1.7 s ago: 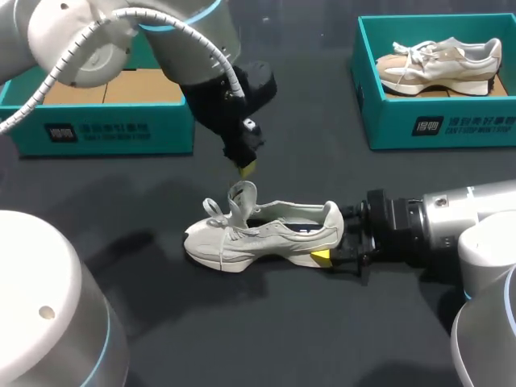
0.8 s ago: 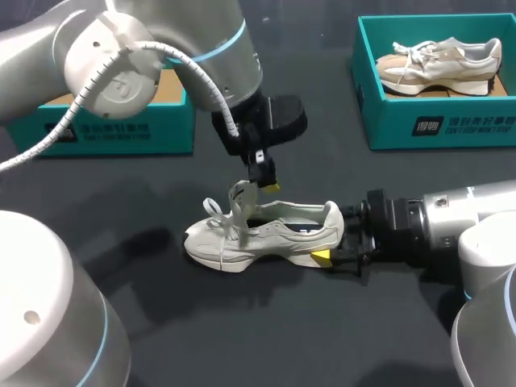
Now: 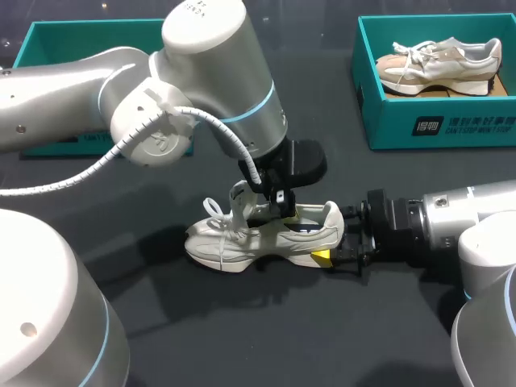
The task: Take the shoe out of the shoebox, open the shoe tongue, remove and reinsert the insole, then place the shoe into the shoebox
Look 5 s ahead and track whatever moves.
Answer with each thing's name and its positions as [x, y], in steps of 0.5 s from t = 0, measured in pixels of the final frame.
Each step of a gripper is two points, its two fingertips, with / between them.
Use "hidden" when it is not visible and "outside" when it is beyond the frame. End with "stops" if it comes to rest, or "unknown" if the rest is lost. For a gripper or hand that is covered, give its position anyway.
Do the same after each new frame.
black and blue insole: [268, 233] [268, 233] [268, 233] [268, 234] [268, 235] [268, 232] [268, 230] [265, 226] [271, 219] [281, 215] [282, 217]
robot's left gripper: [292, 219]/[292, 219] [301, 231]/[301, 231] [288, 239]/[288, 239] [280, 238]/[280, 252] [278, 238]/[278, 253] [277, 240]/[277, 245] [276, 236]/[276, 237] [267, 229]/[267, 230] [282, 218]/[283, 219] [297, 203]/[298, 214] [298, 200]/[303, 226]

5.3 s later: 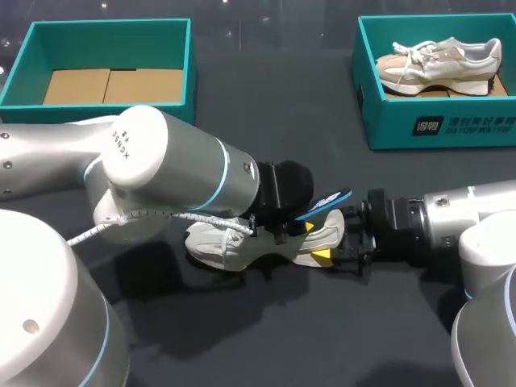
black and blue insole: [282, 217] [284, 215] [295, 208] [317, 195] [330, 182] [334, 160] [341, 114] [347, 69] [334, 68] [317, 75] [298, 92]
robot's left gripper: [304, 203]/[308, 226] [308, 205]/[312, 223] [316, 208]/[316, 210] [340, 199]/[341, 201] [367, 173]/[367, 175] [373, 154]/[374, 157] [383, 92]/[384, 95] [372, 44]/[373, 45] [354, 24]/[354, 26] [340, 44]/[341, 46] [318, 64]/[318, 66]

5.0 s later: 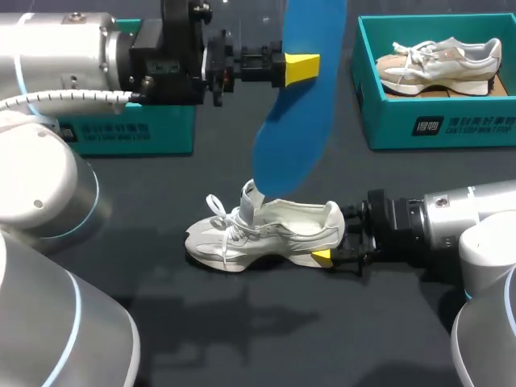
black and blue insole: [298, 90] [290, 109] [284, 117] [283, 117] [282, 118] [282, 118] [274, 126] [257, 139] [254, 143] stops
robot's left gripper: [318, 62]/[319, 64] [308, 82]/[308, 84] [300, 93]/[300, 95] [299, 94]/[299, 95] [299, 93]/[299, 95] [299, 93]/[299, 95] [292, 101]/[293, 103] [271, 113]/[272, 115] [267, 118]/[267, 120] stops
robot's right gripper: [313, 256]/[314, 226] [313, 256]/[314, 226] [313, 256]/[314, 226] [315, 257]/[318, 224] [327, 254]/[330, 220] [334, 249]/[336, 214] [337, 246]/[339, 211] [338, 243]/[340, 208] [334, 238]/[336, 201] [329, 236]/[331, 199] [317, 230]/[317, 191]

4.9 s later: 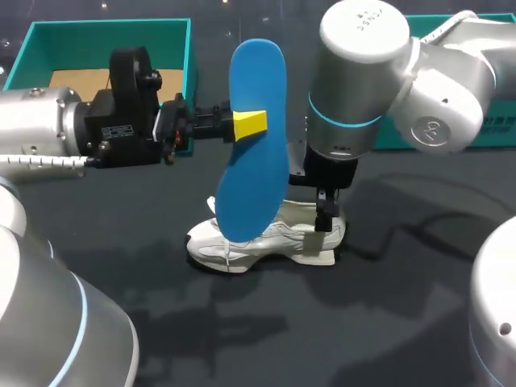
white sneaker: [266, 236] [266, 236] [266, 236] [266, 236] [266, 236] [269, 231] [267, 210] [272, 209] [279, 215] [281, 221] [281, 223]
robot's right gripper: [321, 233]/[321, 195] [305, 218]/[302, 179] [289, 220]/[286, 183] [288, 230]/[285, 195] [286, 223]/[285, 207] [290, 215]/[291, 213] [292, 208]/[293, 207] [295, 208]/[297, 207] [295, 219]/[297, 218] [289, 224]/[291, 224] [294, 228]/[296, 227]

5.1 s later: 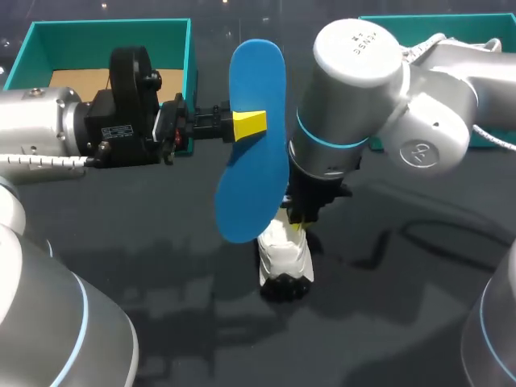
black and blue insole: [253, 143] [253, 143] [253, 143] [253, 143] [253, 143] [253, 142] [253, 140] [250, 133] [242, 122] [238, 126] [241, 129]
robot's left gripper: [265, 118]/[265, 120] [265, 118]/[265, 120] [265, 118]/[265, 120] [265, 118]/[265, 120] [265, 118]/[265, 120] [265, 118]/[265, 120] [265, 118]/[265, 120] [263, 117]/[263, 120] [250, 116]/[250, 120] [249, 126]/[249, 130] [252, 142]/[251, 145]
robot's right gripper: [294, 228]/[297, 228] [296, 236]/[298, 236] [287, 240]/[304, 239] [275, 221]/[314, 217] [287, 211]/[326, 210] [313, 171]/[345, 182] [330, 146]/[353, 167] [332, 141]/[350, 168] [326, 121]/[341, 156] [323, 113]/[337, 149] [314, 107]/[326, 145]

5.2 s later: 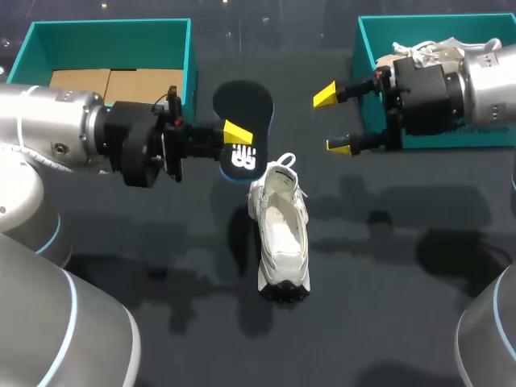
black and blue insole: [244, 130] [256, 135] [264, 135] [276, 136] [279, 142] [280, 142] [282, 152] [286, 162] [290, 170] [290, 177] [291, 177]
robot's left gripper: [251, 143]/[251, 147] [266, 152]/[266, 154] [275, 154]/[275, 156] [288, 155]/[287, 157] [292, 160]/[291, 162] [293, 160]/[291, 167] [260, 147]/[245, 179] [238, 139]/[218, 173] [235, 97]/[204, 138] [248, 73]/[211, 112] [277, 62]/[227, 91]
robot's right gripper: [313, 105]/[325, 144] [298, 101]/[307, 139] [288, 108]/[297, 144] [275, 122]/[281, 143] [273, 132]/[276, 142] [276, 138]/[276, 140] [279, 151]/[279, 153] [281, 155]/[281, 157] [288, 171]/[288, 173] [288, 175]/[288, 177] [289, 175]/[288, 177]

